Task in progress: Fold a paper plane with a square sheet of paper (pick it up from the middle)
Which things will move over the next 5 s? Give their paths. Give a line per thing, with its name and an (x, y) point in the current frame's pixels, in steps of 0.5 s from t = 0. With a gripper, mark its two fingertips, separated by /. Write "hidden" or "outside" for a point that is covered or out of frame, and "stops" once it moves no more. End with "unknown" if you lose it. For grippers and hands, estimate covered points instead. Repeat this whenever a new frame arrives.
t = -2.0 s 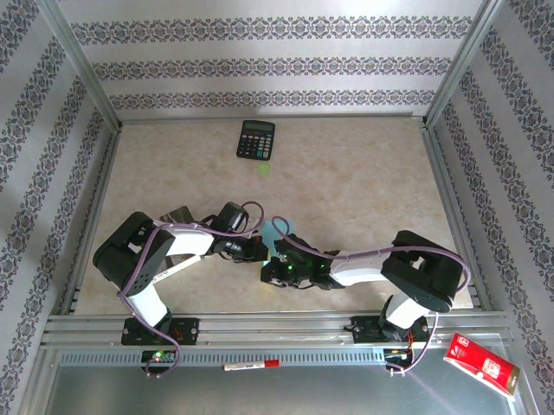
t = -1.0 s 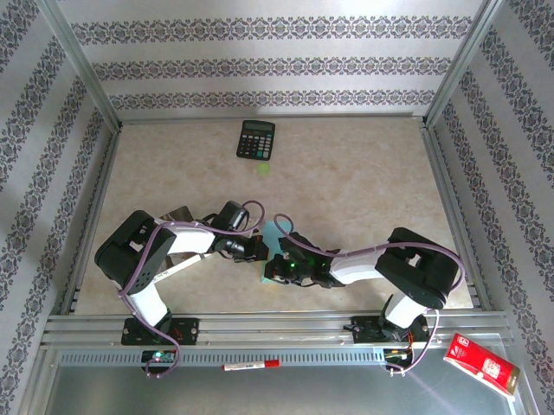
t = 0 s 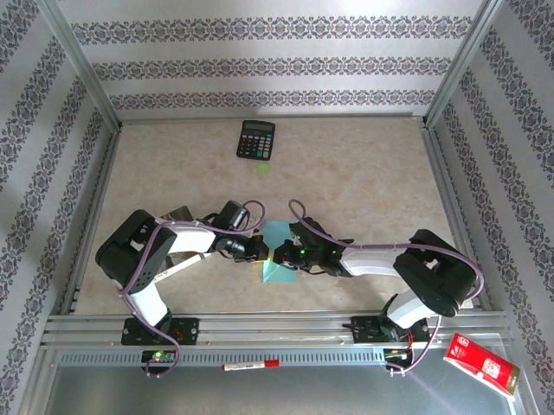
robot's left gripper: (269, 260)/(269, 260) (269, 260)/(269, 260) (269, 260)/(269, 260) (270, 260)/(270, 260) (266, 257)/(271, 257) (271, 265)/(271, 265) (273, 272)/(273, 272) (272, 273)/(272, 273) stops
robot's right gripper: (274, 259)/(274, 259) (282, 256)/(282, 256) (280, 249)/(280, 249) (284, 250)/(284, 250) (284, 251)/(284, 251) (284, 251)/(284, 251) (284, 251)/(284, 251) (284, 251)/(284, 251) (284, 252)/(284, 252) (283, 251)/(283, 251) (276, 266)/(276, 266)

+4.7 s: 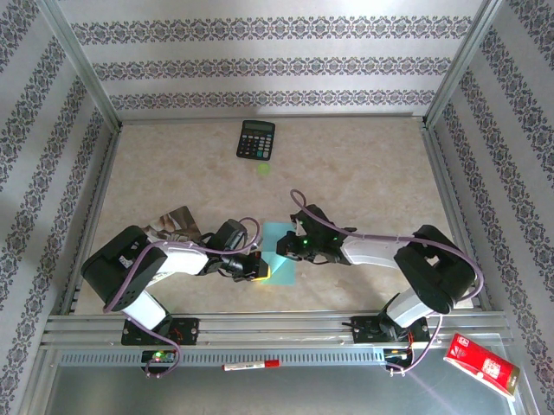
robot's left gripper: (269, 277)/(269, 277) (269, 277)/(269, 277) (269, 277)/(269, 277) (269, 277)/(269, 277) (268, 278)/(268, 278) (269, 277)/(269, 277) (272, 263)/(277, 262) (272, 255)/(272, 255) stops
robot's right gripper: (277, 251)/(278, 252) (274, 268)/(274, 268) (272, 270)/(272, 270) (282, 261)/(282, 261) (292, 254)/(292, 254) (300, 246)/(300, 246) (306, 242)/(312, 244) (294, 274)/(304, 277) (290, 282)/(298, 284) stops

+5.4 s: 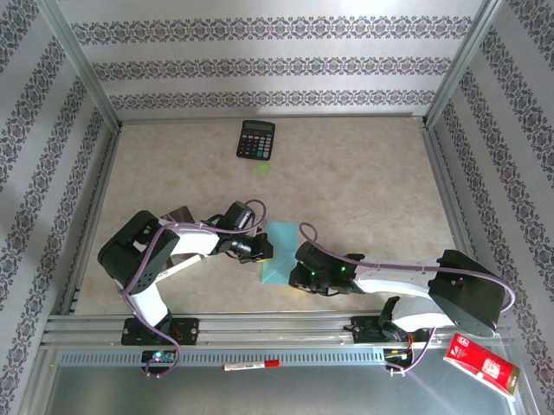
robot's left gripper: (274, 258)/(274, 258) (274, 258)/(274, 258) (274, 258)/(274, 258) (274, 258)/(274, 258) (274, 258)/(274, 258) (274, 258)/(274, 258) (274, 258)/(274, 258) (274, 258)/(274, 258) (274, 258)/(274, 258) (272, 258)/(274, 257) (273, 261)/(284, 270)
robot's right gripper: (291, 282)/(296, 283) (291, 282)/(295, 283) (288, 279)/(292, 281) (286, 272)/(290, 273) (290, 279)/(296, 281) (280, 272)/(288, 275) (278, 265)/(288, 269) (279, 265)/(289, 269) (285, 262)/(291, 266) (290, 262)/(290, 262) (293, 260)/(293, 260)

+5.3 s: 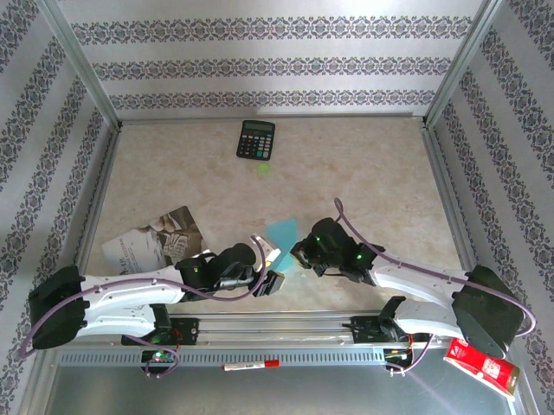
light blue paper sheet: (282, 246) (283, 246) (284, 246) (285, 246) (286, 246) (301, 226) (304, 234) (291, 253) stops
robot's left gripper: (271, 264)/(283, 277) (274, 245)/(276, 245) (286, 249)/(287, 249) (285, 251)/(285, 251) (285, 251)/(285, 251) (281, 242)/(288, 240) (249, 217)/(256, 213) (250, 223)/(256, 218) (279, 230)/(284, 227) (285, 234)/(289, 232) (284, 236)/(287, 235)
robot's right gripper: (292, 254)/(292, 254) (297, 253)/(297, 253) (300, 248)/(300, 248) (299, 251)/(302, 253) (303, 254)/(305, 256) (314, 239)/(314, 239) (305, 243)/(305, 243) (288, 267)/(288, 267) (283, 269)/(283, 269) (281, 269)/(282, 269) (277, 266)/(280, 264)

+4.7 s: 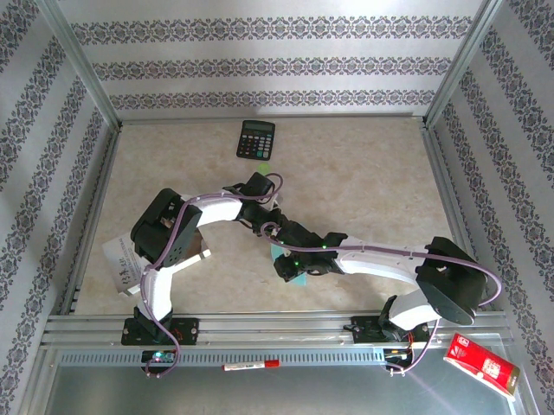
robot's right gripper: (279, 269)/(281, 268) (282, 269)/(285, 267) (281, 273)/(285, 271) (277, 275)/(282, 273) (282, 276)/(282, 276) (287, 268)/(288, 268) (294, 261)/(294, 261) (295, 258)/(295, 258) stops

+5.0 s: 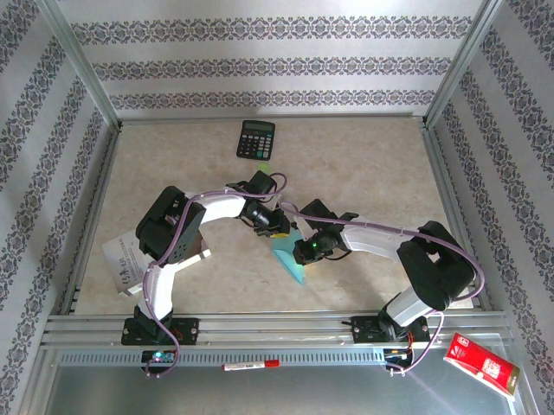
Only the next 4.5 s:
robot's left gripper: (285, 236)/(289, 235) (285, 236)/(289, 235) (285, 236)/(289, 235) (285, 236)/(289, 235) (281, 231)/(289, 229) (275, 260)/(275, 260) (299, 281)/(299, 281) (304, 278)/(304, 278) stops

